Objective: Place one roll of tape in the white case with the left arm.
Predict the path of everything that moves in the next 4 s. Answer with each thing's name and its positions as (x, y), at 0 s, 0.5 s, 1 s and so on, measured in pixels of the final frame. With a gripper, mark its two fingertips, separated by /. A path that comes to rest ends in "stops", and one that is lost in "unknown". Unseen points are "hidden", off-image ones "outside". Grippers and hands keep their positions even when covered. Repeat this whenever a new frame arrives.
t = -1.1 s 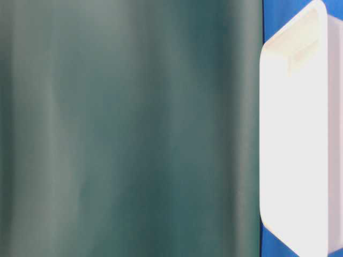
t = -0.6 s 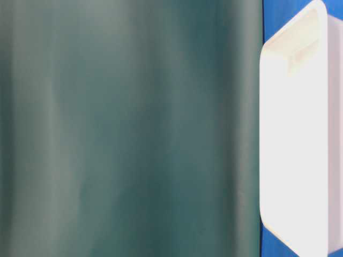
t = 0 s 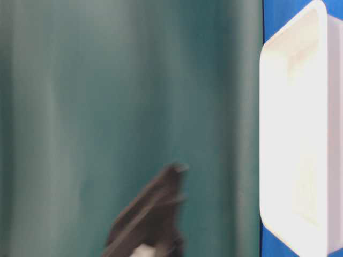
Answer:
red tape roll: hidden hidden hidden hidden hidden (290, 142) (307, 142) stops
black and white robot gripper: (185, 168)/(177, 165) outside outside outside outside (307, 137)/(303, 135) (318, 136)/(315, 134) (214, 146)/(210, 143) (162, 177)/(155, 171)

